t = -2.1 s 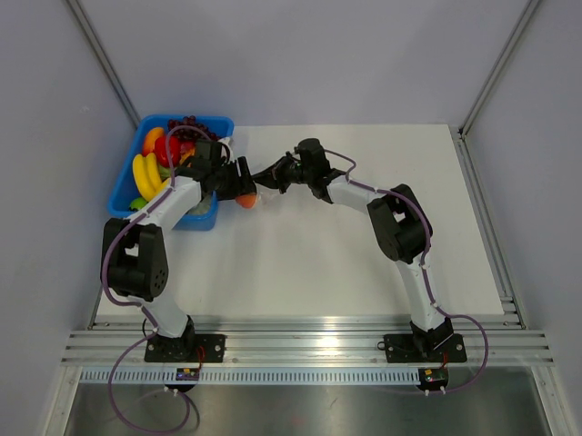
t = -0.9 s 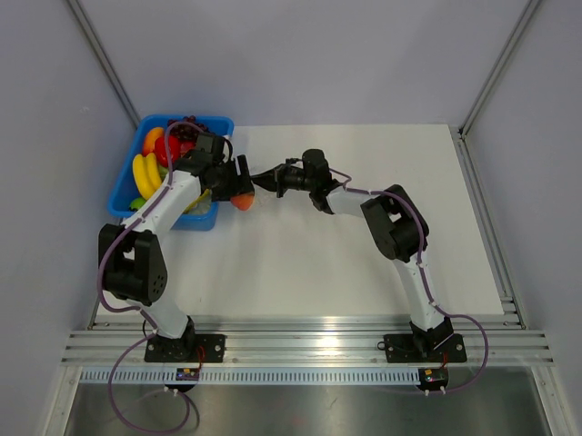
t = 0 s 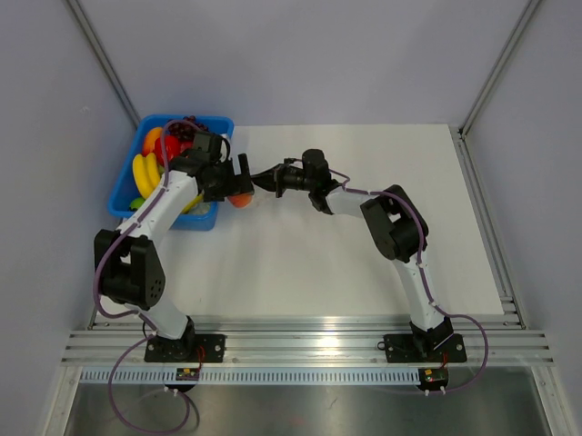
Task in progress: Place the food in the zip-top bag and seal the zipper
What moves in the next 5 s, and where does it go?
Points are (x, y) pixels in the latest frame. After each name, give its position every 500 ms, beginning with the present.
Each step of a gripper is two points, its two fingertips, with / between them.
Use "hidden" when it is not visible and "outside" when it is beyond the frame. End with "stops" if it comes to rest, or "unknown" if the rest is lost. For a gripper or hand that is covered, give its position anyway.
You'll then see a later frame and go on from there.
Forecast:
orange-red peach: (239, 196) (240, 197) (242, 201) (235, 228) (242, 231) (254, 242) (274, 244) (284, 239) (286, 236) (290, 240) (292, 238)
clear zip-top bag with white dots: (250, 195) (250, 195) (250, 197) (236, 223) (241, 226) (255, 237) (274, 240) (284, 236) (290, 234) (294, 236) (296, 235)
robot's left gripper: (226, 198)/(254, 191) (226, 194)/(254, 189) (225, 192)/(254, 187) (229, 168)/(257, 162) (215, 162)/(237, 154) (220, 192)/(242, 184) (229, 214)/(250, 209) (244, 212)/(259, 220) (258, 211)/(266, 235) (272, 216)/(275, 239) (278, 227)/(278, 227)
robot's right gripper: (244, 181)/(244, 181) (244, 182)/(244, 182) (242, 185)/(242, 185) (229, 208)/(229, 208) (242, 217)/(242, 217) (261, 233)/(261, 233) (275, 231)/(275, 231) (287, 220)/(287, 220) (294, 220)/(294, 220) stops

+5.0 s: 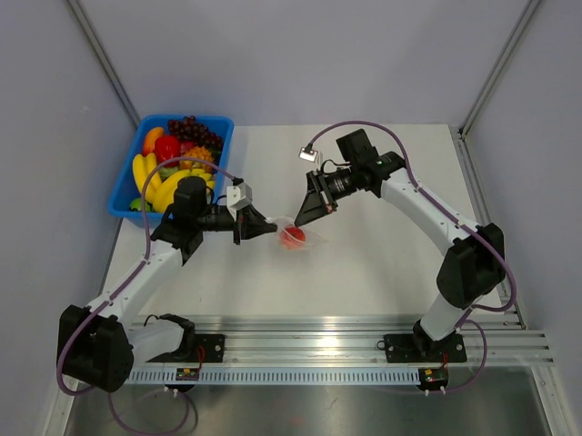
robot's left gripper: (278, 228)/(278, 228) (275, 219)/(275, 219) (273, 223)/(273, 223) (274, 222)/(274, 222) (273, 225)/(273, 225) (274, 226)/(274, 226) (274, 227)/(274, 227) (275, 221)/(276, 231) stops
robot's right gripper: (296, 224)/(296, 224) (290, 216)/(304, 209) (287, 219)/(301, 205) (275, 226)/(288, 209) (274, 219)/(285, 206) (269, 220)/(279, 202) (271, 218)/(276, 210) (278, 224)/(278, 224) (280, 222)/(280, 222) (281, 224)/(281, 224) (281, 222)/(283, 219)

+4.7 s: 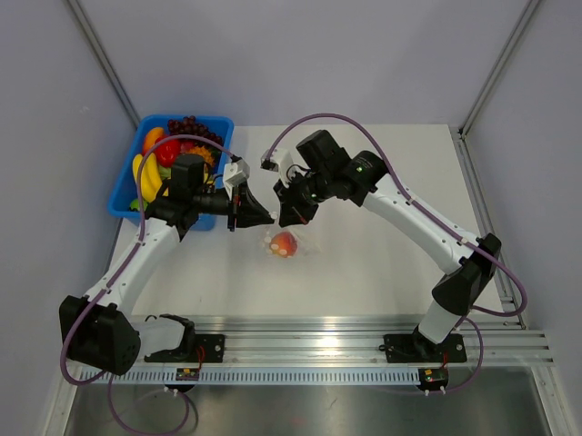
orange-red peach: (284, 244) (282, 243) (281, 242) (280, 244) (276, 241) (271, 234) (270, 229) (293, 214) (313, 198) (317, 196) (317, 197)
clear zip-top bag with white dots: (289, 239) (286, 238) (285, 237) (284, 238) (280, 236) (274, 229) (270, 222) (292, 208) (312, 193) (316, 188) (316, 188)
robot's left gripper: (275, 219)/(275, 219) (274, 218)/(274, 218) (274, 218)/(274, 218) (273, 217)/(273, 217) (272, 214)/(272, 214) (265, 202)/(265, 202) (260, 191)/(260, 191) (254, 174)/(262, 186) (237, 162)/(254, 171) (209, 170)/(237, 175) (205, 180)/(233, 178)
robot's right gripper: (281, 223)/(281, 223) (278, 223)/(283, 215) (270, 215)/(276, 205) (270, 214)/(272, 210) (273, 214)/(273, 214) (283, 224)/(283, 224) (298, 235)/(298, 235) (306, 223)/(306, 223) (316, 178)/(316, 178) (322, 187)/(353, 180) (376, 176)/(407, 187)

